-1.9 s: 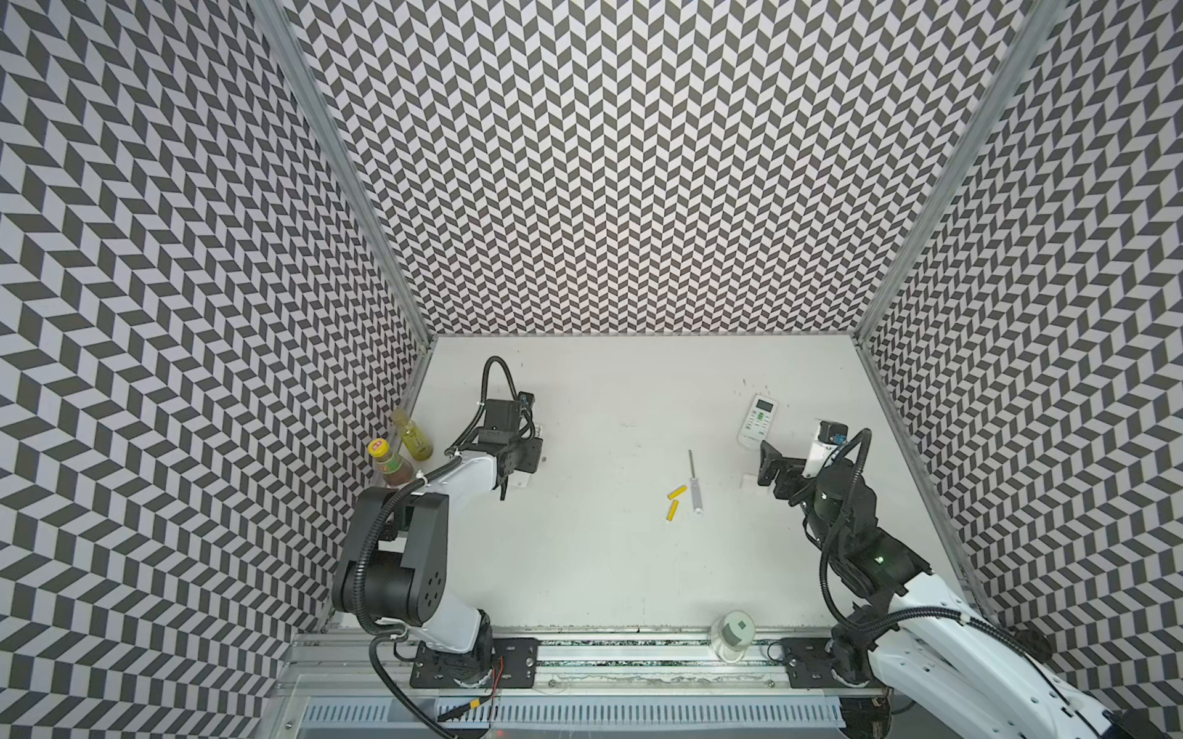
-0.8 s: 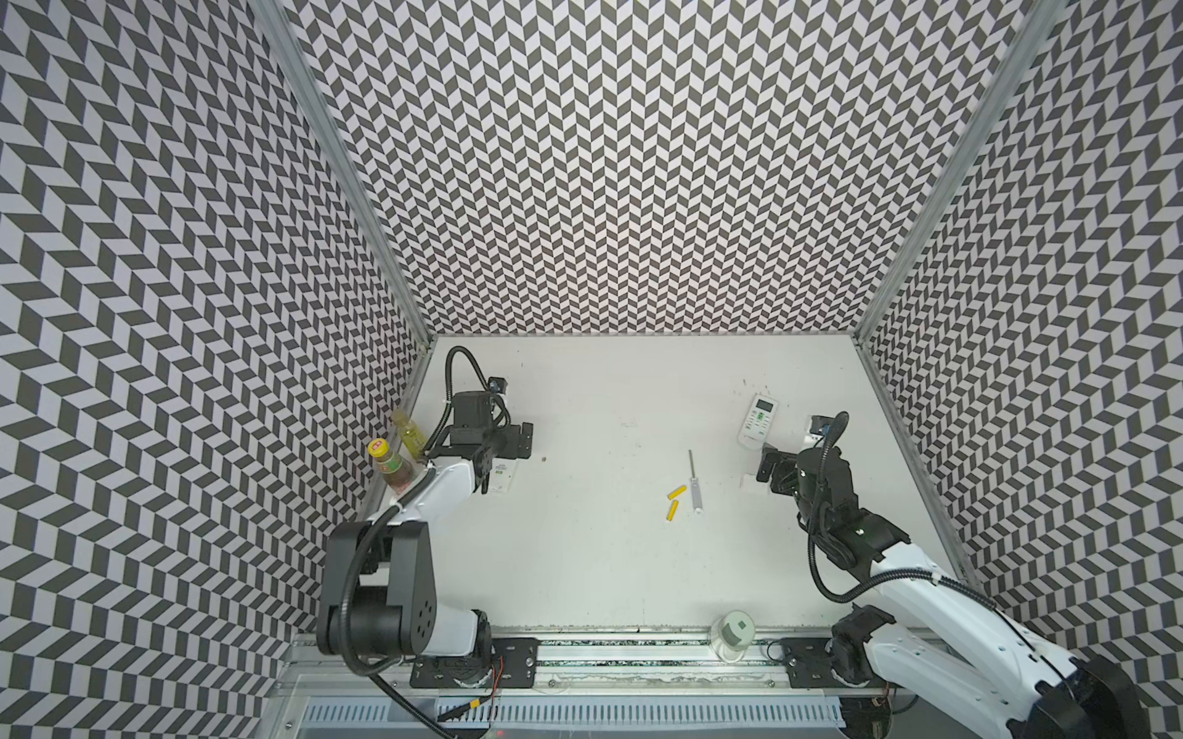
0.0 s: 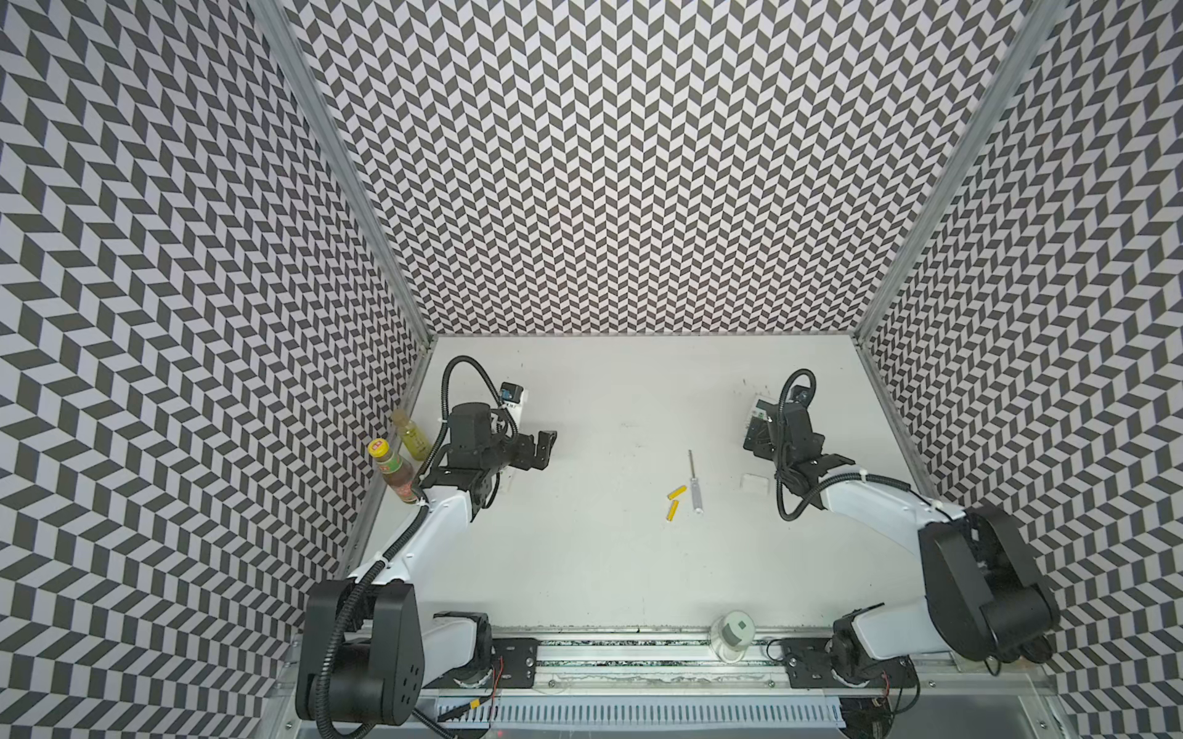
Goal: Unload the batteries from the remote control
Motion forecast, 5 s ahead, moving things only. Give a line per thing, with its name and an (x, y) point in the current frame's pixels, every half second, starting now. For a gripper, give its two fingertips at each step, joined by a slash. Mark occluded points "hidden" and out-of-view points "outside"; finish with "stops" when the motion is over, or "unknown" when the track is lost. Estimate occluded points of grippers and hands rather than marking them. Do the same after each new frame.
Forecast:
white remote control: (756, 419) hidden hidden hidden (719, 395) (676, 418) (619, 447) (622, 430) (620, 427) (605, 453) (607, 466)
white battery cover: hidden hidden hidden hidden hidden hidden hidden (649, 414) (646, 421) (631, 449) (631, 462)
left gripper: (545, 467)/(556, 434) (555, 473)/(569, 436) (555, 473)/(569, 437) (555, 473)/(569, 437) (553, 474)/(569, 437) (575, 461)/(583, 445) (604, 442)/(601, 454) (604, 428)/(606, 441) (603, 427)/(609, 438) (591, 453)/(596, 462) (591, 467)/(594, 475)
right gripper: (754, 418)/(745, 447) (736, 401)/(734, 427) (740, 405)/(740, 428) (741, 405)/(742, 428) (721, 396)/(730, 419) (710, 403)/(708, 434) (713, 421)/(688, 460) (722, 419)/(694, 453) (719, 422)/(691, 451) (688, 446)/(668, 470) (667, 456)/(650, 475)

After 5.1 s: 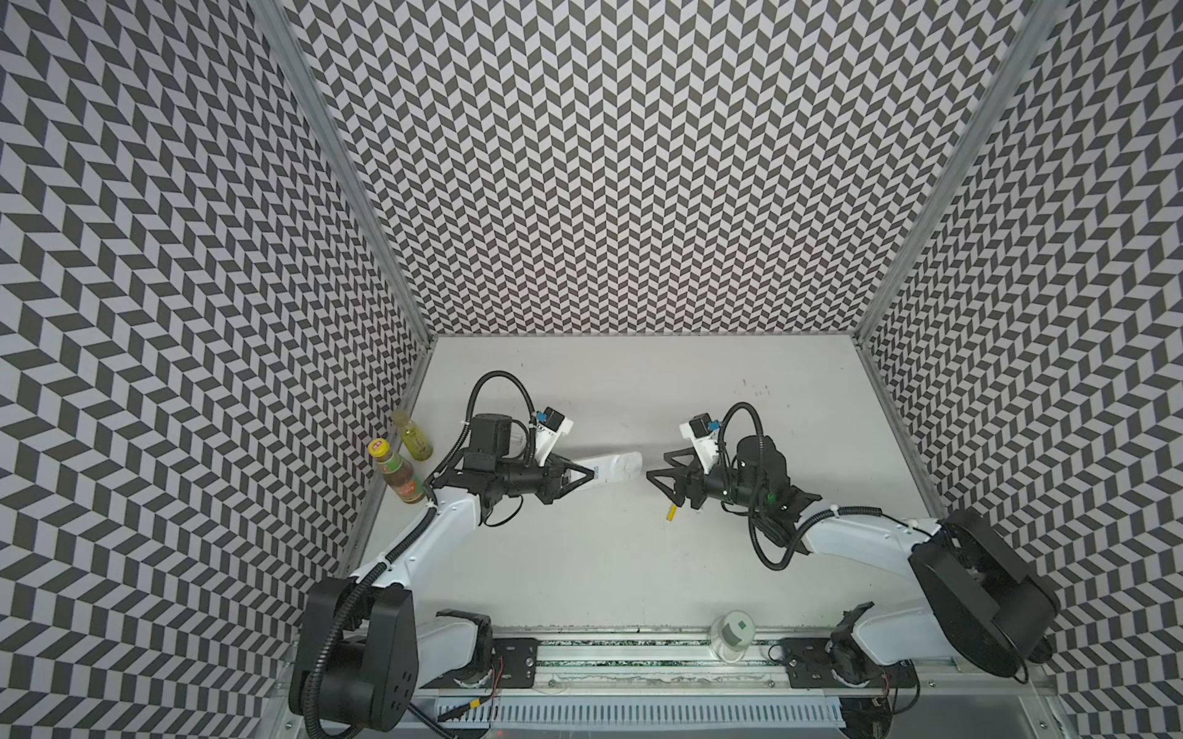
white battery cover: (632, 464) (643, 460) (643, 460) (643, 462) (647, 462) (651, 462) (653, 462) (656, 462) (681, 443) hidden hidden
right gripper: (664, 456)/(647, 475) (653, 454)/(638, 473) (648, 455)/(634, 471) (641, 460)/(634, 469) (643, 460)/(636, 469) (647, 460)/(640, 467) (650, 461)/(642, 468) (653, 462)/(645, 469) (679, 440)/(671, 448) (710, 437)/(703, 447) (743, 438)/(737, 451)

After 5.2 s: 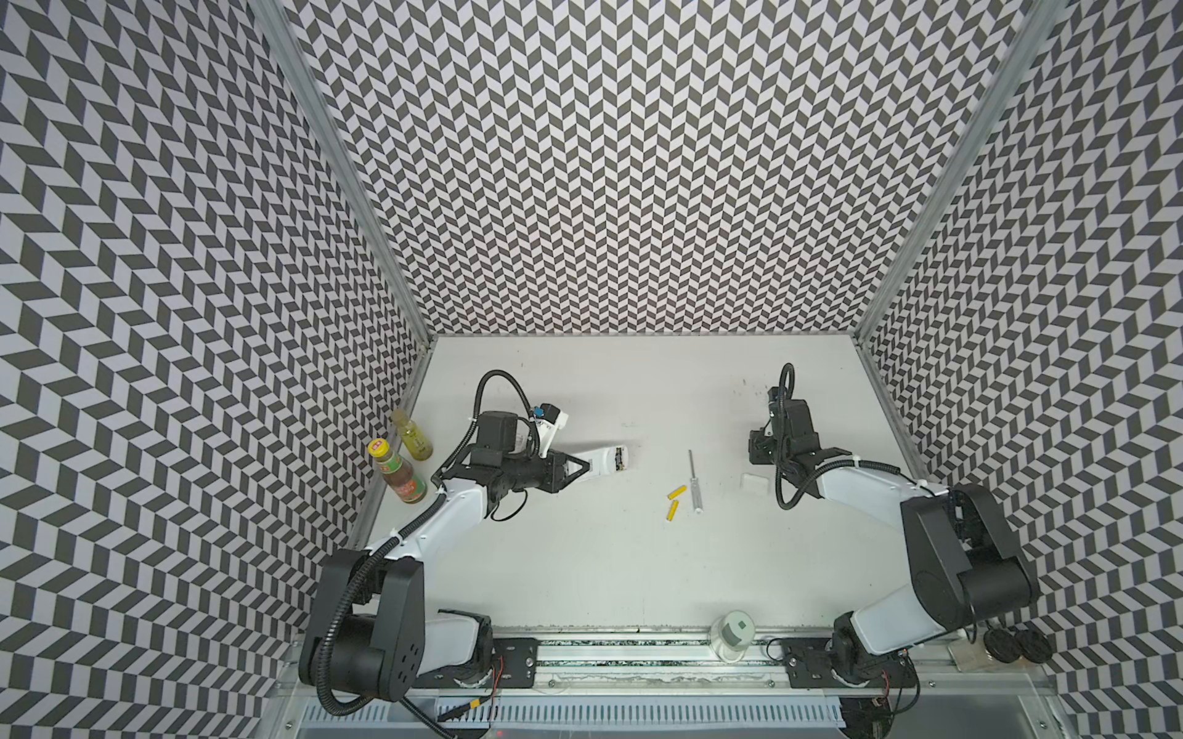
left gripper: (588, 462)/(590, 469) (591, 466)/(594, 473) (594, 469)/(597, 477) (595, 469)/(599, 477) (599, 473)/(603, 480) (601, 474)/(604, 481) (594, 475)/(599, 484) (587, 472)/(595, 488) (583, 467)/(588, 489) (581, 463)/(575, 489) (579, 458)/(562, 488)
right gripper: (756, 438)/(750, 453) (756, 441)/(751, 458) (755, 443)/(752, 462) (752, 440)/(749, 462) (717, 453)/(713, 469) (711, 470)/(707, 486) (705, 488)/(703, 504) (700, 493)/(699, 510) (699, 494)/(698, 509) (703, 492)/(699, 503) (708, 490)/(701, 497)

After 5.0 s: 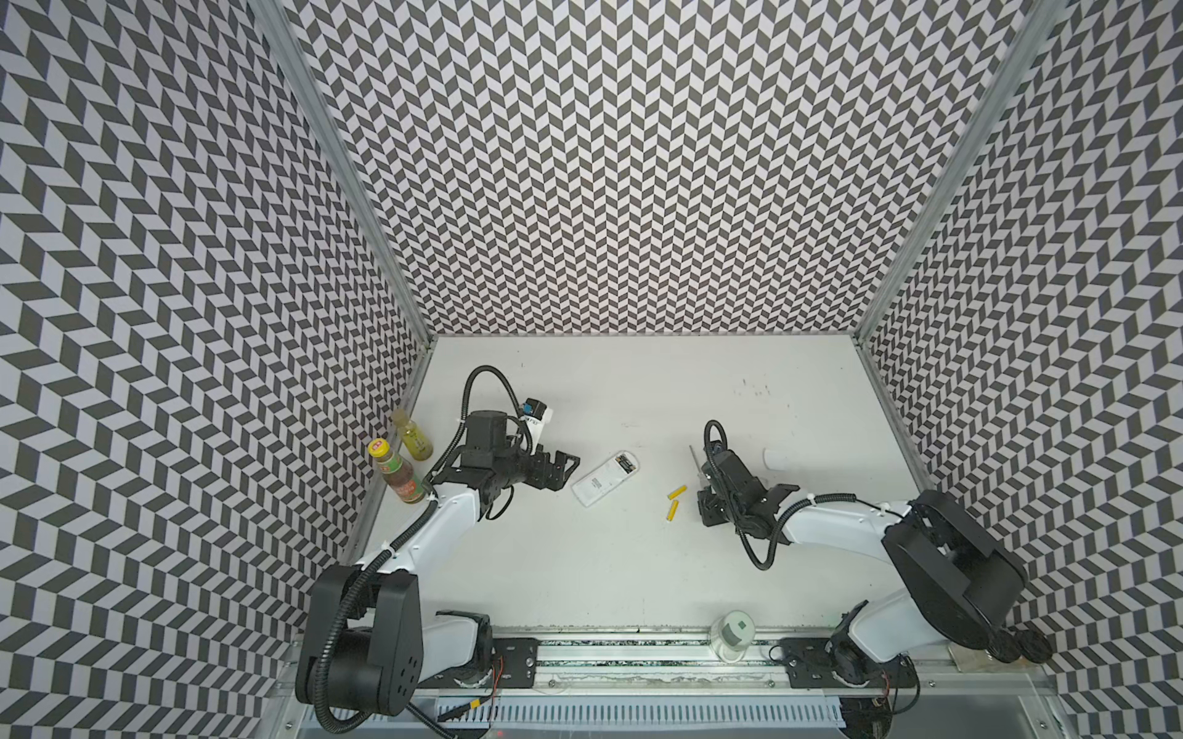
clear-handled screwdriver: (701, 475) (696, 433) (686, 429) (670, 446) (653, 466) (647, 470) (641, 475) (627, 467) (602, 442) (595, 411) (600, 424)
left gripper: (579, 458)/(562, 488) (586, 454)/(562, 483) (586, 444)/(593, 470) (591, 445)/(605, 466) (599, 449)/(610, 464) (611, 454)/(617, 464) (623, 458)/(623, 464) (611, 451)/(611, 456) (591, 430)/(591, 435) (585, 404)/(585, 410) (589, 417)/(589, 422)
right gripper: (708, 490)/(701, 497) (709, 456)/(702, 462) (705, 452)/(698, 457) (693, 460)/(686, 469) (680, 471)/(675, 484) (667, 472)/(661, 486) (654, 473)/(649, 488) (667, 460)/(656, 486) (693, 436)/(680, 479) (710, 422)/(713, 466) (696, 419)/(711, 464)

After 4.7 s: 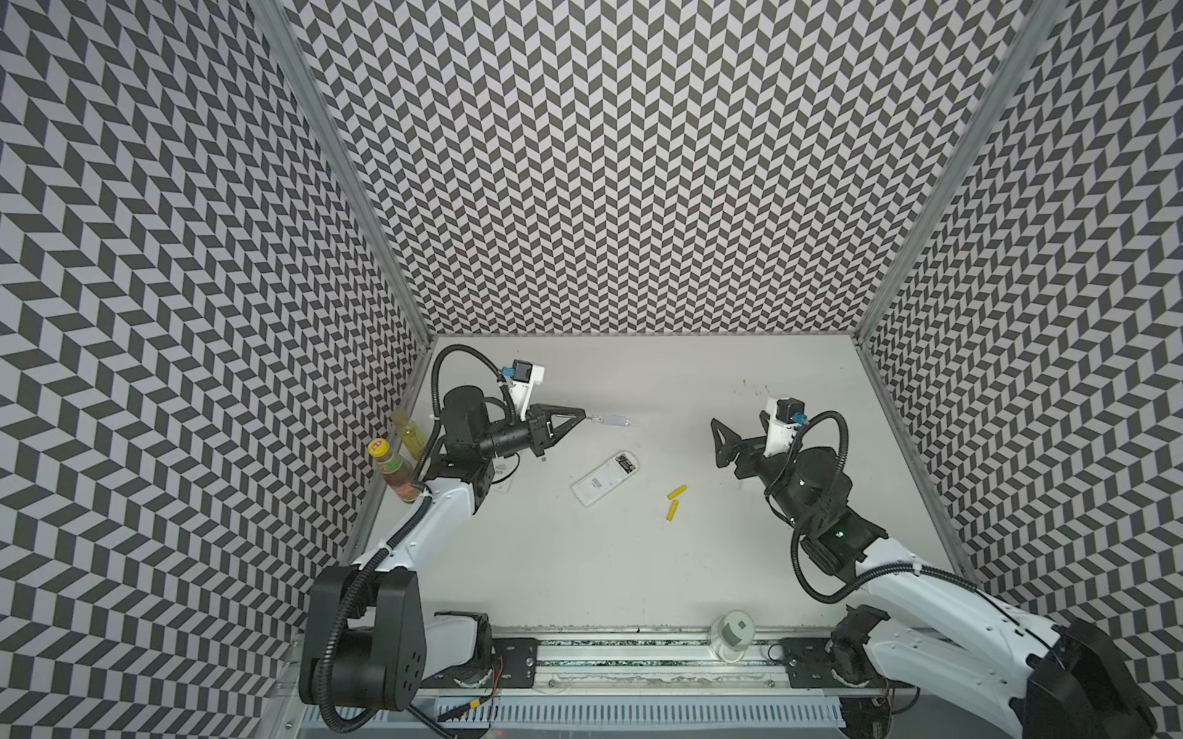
clear-handled screwdriver: (593, 418) (604, 429) (619, 440) (626, 442) (630, 442) (633, 442) (637, 443) (657, 436) (692, 435) (708, 446) (715, 453)
left gripper: (586, 410)/(586, 416) (591, 421)/(591, 427) (604, 430)/(604, 436) (609, 433)/(609, 439) (610, 430)/(610, 436) (613, 432)/(613, 439) (610, 428)/(613, 440) (595, 411)/(606, 429) (592, 440)/(613, 450) (592, 466)/(613, 484) (595, 481)/(612, 502)
right gripper: (712, 419)/(719, 466) (686, 419)/(706, 464) (665, 427)/(682, 419) (654, 432)/(664, 425) (636, 443)/(640, 434) (625, 442)/(629, 437) (629, 443)/(631, 438) (656, 439)/(658, 433) (691, 439)/(694, 432) (705, 450)/(709, 444) (712, 456)/(715, 451)

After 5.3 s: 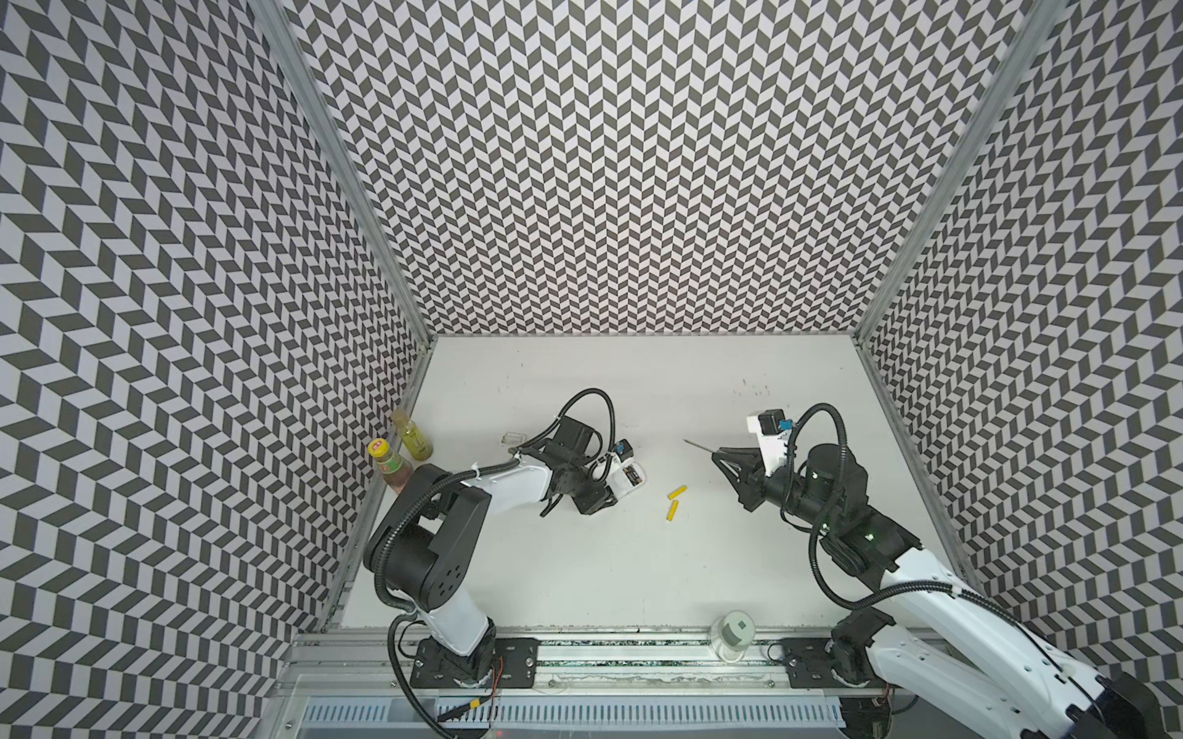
white remote control: (614, 486) (610, 530) (612, 535) (612, 540) stops
clear-handled screwdriver: (715, 453) (712, 460) (705, 469) (692, 504) (677, 533) (667, 543) stops
left gripper: (599, 486)/(612, 503) (593, 525)/(604, 547) (596, 530)/(606, 554) (597, 534)/(607, 558) stops
right gripper: (712, 456)/(715, 451) (706, 462)/(712, 456) (699, 471)/(705, 466) (684, 506)/(689, 500) (671, 536)/(673, 529) (660, 546)/(662, 539) (651, 549)/(652, 542) stops

